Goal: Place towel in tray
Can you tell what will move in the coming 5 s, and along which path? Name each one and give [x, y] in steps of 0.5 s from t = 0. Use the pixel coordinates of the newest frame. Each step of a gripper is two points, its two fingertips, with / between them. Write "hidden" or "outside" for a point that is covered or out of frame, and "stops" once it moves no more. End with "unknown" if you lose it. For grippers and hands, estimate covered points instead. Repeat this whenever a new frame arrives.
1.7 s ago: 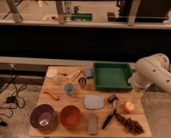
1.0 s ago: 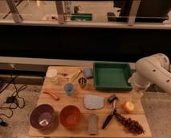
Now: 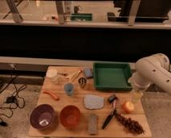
robot's right gripper: [134, 101]/[129, 81] [134, 101]/[129, 81] [134, 101]/[129, 81] [134, 101]/[129, 81] [128, 104]/[122, 84] [121, 110]/[113, 89] [111, 114]/[101, 94] [105, 115]/[95, 95] [100, 115]/[90, 96] [100, 115]/[90, 96] [97, 110]/[89, 91]

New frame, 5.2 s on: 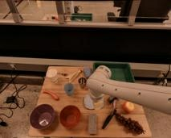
robot's right gripper: [96, 109]/[89, 91] [96, 109]/[90, 91] [95, 108]/[90, 92] [93, 108]/[87, 92] [93, 108]/[87, 92] [97, 106]/[91, 91] [98, 106]/[92, 92] [98, 107]/[92, 93] [98, 108]/[92, 94] [97, 107]/[92, 96] [96, 107]/[92, 97]

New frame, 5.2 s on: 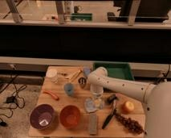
light blue-gray towel: [94, 104] [94, 104] [91, 104] [89, 103] [89, 99] [90, 93] [90, 87] [90, 86] [90, 85] [91, 85] [97, 81]
robot's right gripper: [97, 106]/[93, 97] [95, 102]/[94, 100] [93, 102]/[93, 101] [91, 100]/[90, 99] [91, 97]/[91, 96] [92, 91]/[92, 90] [92, 86]/[91, 85] [93, 84]/[93, 83] [93, 84]/[93, 83] [93, 84]/[93, 83] [98, 77]/[98, 76]

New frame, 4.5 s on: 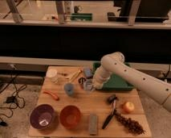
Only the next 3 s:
light blue-gray towel: [91, 85] [97, 81] [103, 77] [108, 72] [109, 72] [110, 71] [110, 70]
robot's right gripper: [93, 84]/[93, 83] [98, 77]/[98, 76] [104, 71]/[104, 71] [110, 73]/[110, 72] [110, 70]/[110, 69] [111, 73]/[113, 68] [111, 73]/[113, 68]

